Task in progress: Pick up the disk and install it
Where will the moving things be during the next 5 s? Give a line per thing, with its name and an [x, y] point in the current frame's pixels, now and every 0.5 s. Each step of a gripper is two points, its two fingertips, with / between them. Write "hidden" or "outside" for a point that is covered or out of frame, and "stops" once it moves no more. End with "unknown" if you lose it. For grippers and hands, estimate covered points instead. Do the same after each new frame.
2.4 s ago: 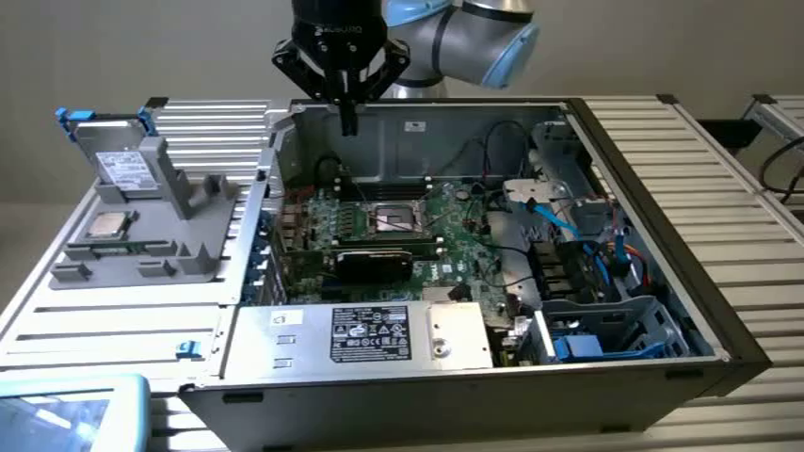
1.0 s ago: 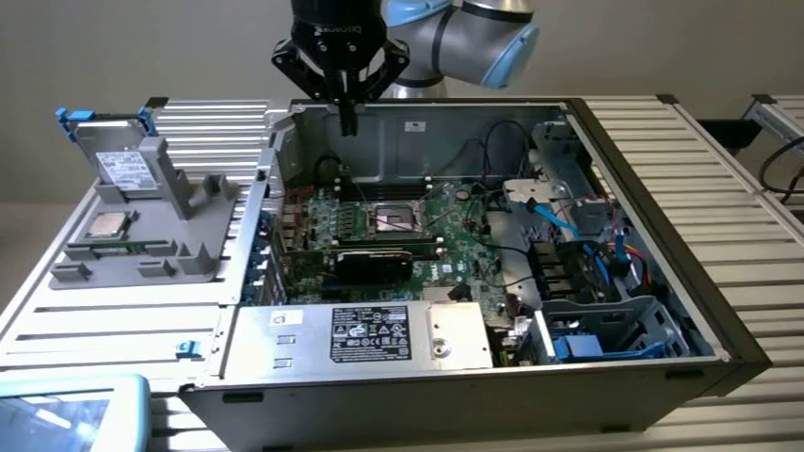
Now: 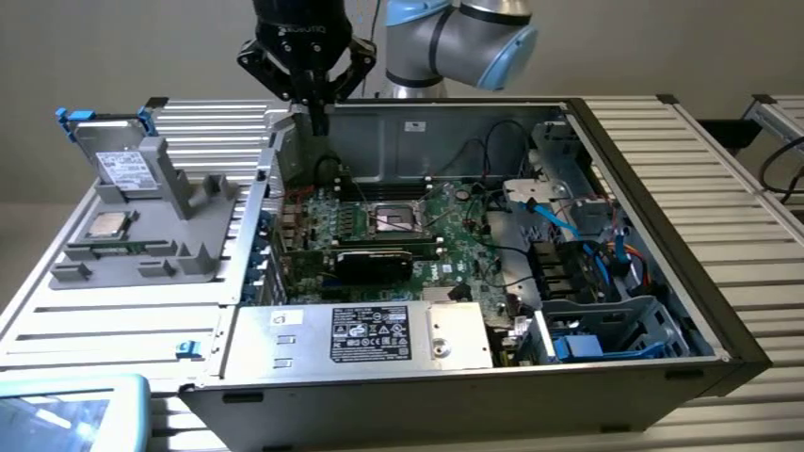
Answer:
gripper: [323, 132]/[322, 132] [302, 132]/[301, 132] [281, 132]/[280, 132] [260, 132]/[259, 132] [249, 127]/[248, 127] [244, 121]/[243, 121] [232, 117]/[232, 117] [216, 114]/[215, 114] [196, 113]/[196, 113] [176, 112]/[176, 112] [159, 110]/[158, 110]

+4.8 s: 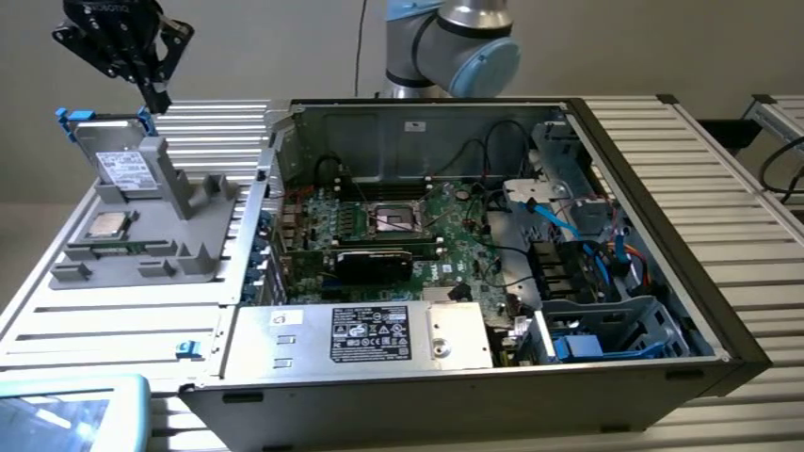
gripper: [164, 112]/[164, 112] [151, 107]/[150, 107] [140, 101]/[140, 101] [131, 96]/[130, 96] [121, 92]/[121, 92] [114, 89]/[114, 89] [109, 86]/[109, 86] [103, 83]/[103, 83] [98, 81]/[97, 81] [91, 80]/[90, 80] [83, 78]/[83, 78]

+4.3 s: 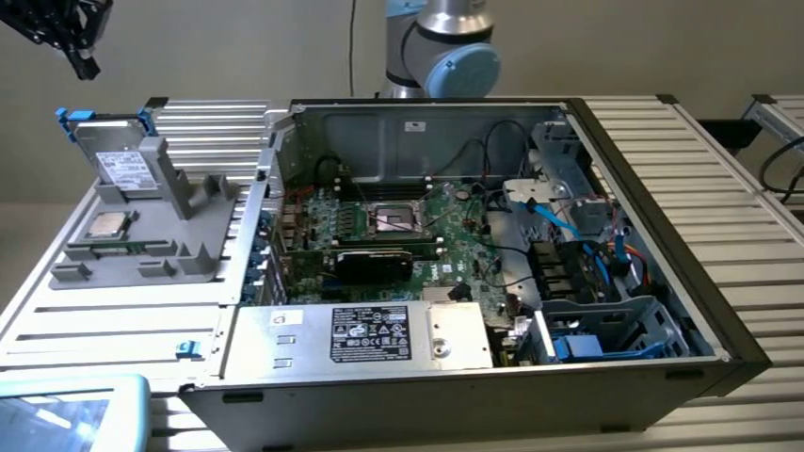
gripper: [94, 80]/[93, 80] [86, 79]/[86, 79] [80, 77]/[80, 77] [76, 74]/[75, 74] stops

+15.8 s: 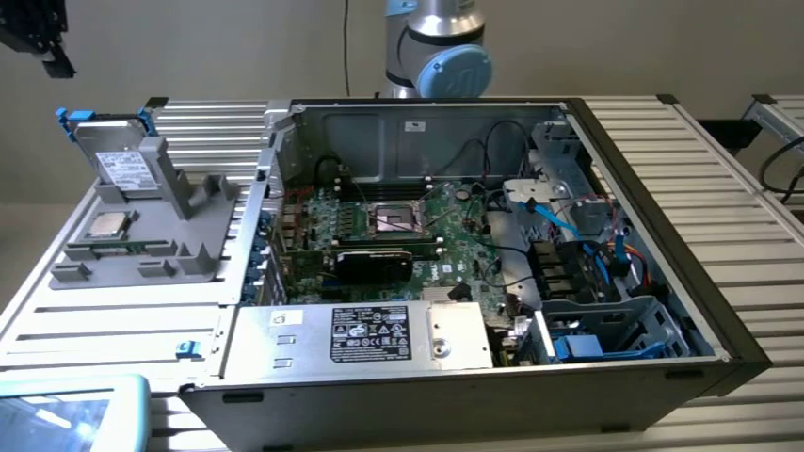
gripper: [69, 81]/[68, 82] [73, 77]/[64, 87] [76, 77]/[62, 93] [79, 82]/[63, 100] [82, 88]/[66, 105] [85, 92]/[68, 112] [89, 97]/[72, 118] [92, 103]/[76, 124] [95, 109]/[79, 130] [98, 114]/[83, 136] [101, 120]/[87, 141]

